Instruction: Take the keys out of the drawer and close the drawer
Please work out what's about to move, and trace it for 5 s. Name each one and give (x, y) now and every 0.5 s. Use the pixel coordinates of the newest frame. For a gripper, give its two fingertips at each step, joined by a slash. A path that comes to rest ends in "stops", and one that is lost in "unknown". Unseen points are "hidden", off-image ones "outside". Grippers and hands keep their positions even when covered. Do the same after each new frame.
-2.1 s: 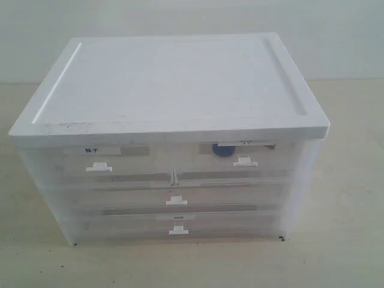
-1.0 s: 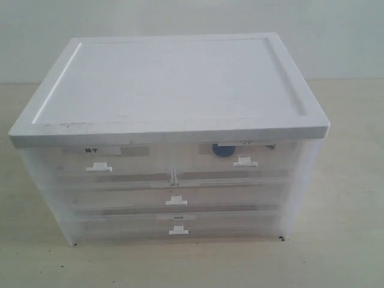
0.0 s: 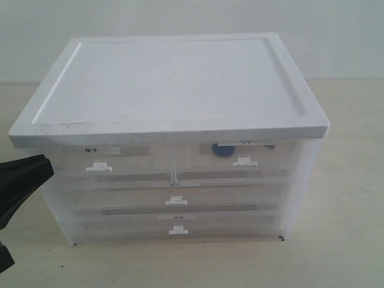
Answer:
robot's right gripper: outside outside (289, 12)/outside (235, 171)/(234, 142) (220, 188)/(218, 163) (259, 193)/(257, 167) (258, 187)/(258, 161) (253, 195)/(253, 169) (245, 187)/(246, 162) (241, 187)/(243, 164) (235, 175)/(237, 151)

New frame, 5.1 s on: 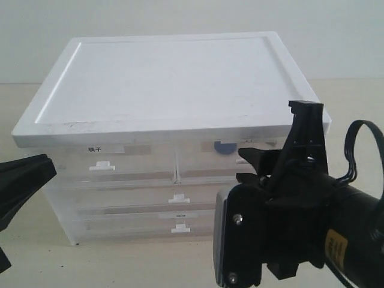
bunch of keys with blue tag: (235, 136) (235, 134) (236, 133) (237, 137) (243, 149) (247, 158) (248, 162) stops
small clear plastic drawer: (235, 136) (236, 134) (236, 133) (239, 138) (246, 153) (253, 165) (256, 172) stops
robot's right gripper: (241, 173)/(244, 149) (249, 174)/(250, 152) (251, 160)/(251, 156) (251, 160)/(251, 158) (261, 182)/(261, 181) (269, 212)/(269, 211) (271, 218)/(271, 217) (263, 250)/(263, 207) (242, 243)/(245, 194) (276, 197)/(289, 143) (257, 101)/(295, 43)

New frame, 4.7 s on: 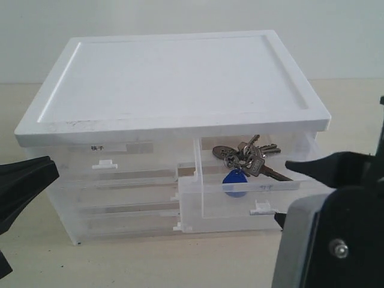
bunch of keys with blue tag: (247, 164) (247, 164) (247, 164) (247, 164) (247, 164) (247, 164) (247, 164) (247, 164) (247, 166) (249, 176) (250, 187)
small clear plastic drawer: (256, 173) (256, 173) (256, 173) (256, 173) (256, 173) (256, 173) (256, 173) (256, 173) (257, 175) (260, 184) (264, 193)
robot's right gripper: (284, 216)/(295, 166) outside outside outside outside outside outside (382, 41)/(382, 41) (291, 188)/(285, 142) (290, 211)/(285, 186) (297, 232)/(294, 224)

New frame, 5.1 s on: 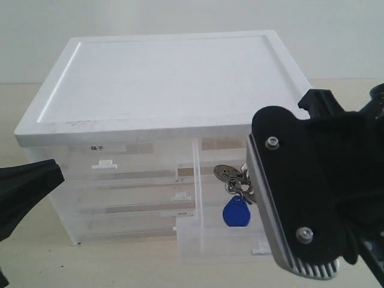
bunch of keys with blue tag: (250, 191) (250, 191) (250, 191) (251, 190) (254, 188) (255, 186) (256, 184) (257, 172) (258, 162) (252, 206) (252, 210)
robot's right gripper: (299, 244)/(289, 216) (263, 169)/(281, 126) (231, 201)/(254, 161) (240, 196)/(251, 177) (248, 172)/(248, 172) (240, 186)/(266, 142) (239, 194)/(259, 162) (242, 161)/(243, 159) (258, 118)/(259, 116) (246, 78)/(246, 78) (247, 195)/(269, 161)

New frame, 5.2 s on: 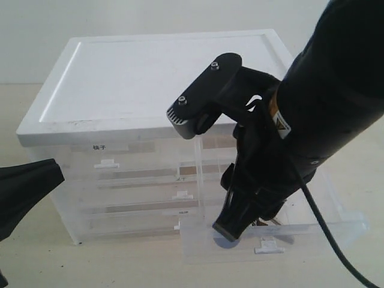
bunch of keys with blue tag: (252, 211) (257, 203) (264, 191) (265, 188) (265, 188) (265, 189) (266, 186) (264, 168) (263, 150) (180, 108) (143, 160)
robot's left gripper: (61, 168)/(62, 170) (61, 168)/(62, 170) (61, 167)/(62, 169) (61, 167)/(62, 169) (61, 167)/(62, 169) (61, 167)/(62, 169) (61, 167)/(62, 169) (61, 167)/(62, 169) (61, 167)/(62, 169) (65, 172)/(67, 174) (67, 174)/(68, 177)
robot's right gripper: (237, 202)/(260, 169) (233, 217)/(252, 189) (244, 172)/(246, 167) (255, 139)/(256, 137) (245, 181)/(270, 150) (245, 188)/(274, 158) (247, 208)/(274, 177) (253, 187)/(259, 179) (257, 154)/(263, 148) (177, 66)/(184, 58) (134, 153)/(139, 146)

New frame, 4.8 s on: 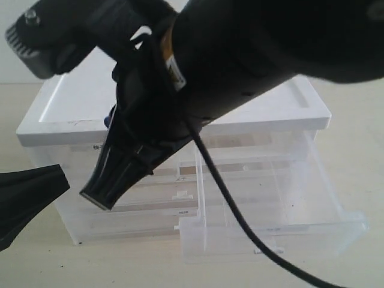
bunch of keys with blue tag: (132, 132) (159, 203) (158, 201) (156, 226) (155, 251) (153, 275) (153, 275) hidden (153, 275) stops
small clear plastic drawer: (266, 196) (266, 196) (266, 196) (266, 196) (266, 196) (266, 196) (266, 196) (263, 190) (265, 174) (276, 161) (277, 163)
white-topped plastic drawer cabinet: (175, 129) (175, 129) (175, 129) (175, 129) (175, 129) (175, 129) (175, 129) (175, 129) (178, 125) (182, 119) (182, 119)
robot's left gripper: (67, 174)/(68, 177) (52, 174)/(53, 177) (48, 173)/(49, 176) (53, 183)/(55, 186) (78, 265)/(78, 269) outside outside (224, 238)/(225, 243) (226, 197)/(228, 200) (212, 198)/(213, 202) (99, 172)/(101, 177)
robot's right gripper: (128, 136)/(134, 129) (155, 191)/(159, 183) (154, 189)/(158, 180) (149, 190)/(166, 159) (174, 105)/(199, 71) outside (227, 41)/(227, 40) (238, 45)/(238, 45) (236, 51)/(236, 50) (286, 74)/(287, 73) (339, 218)/(339, 174)

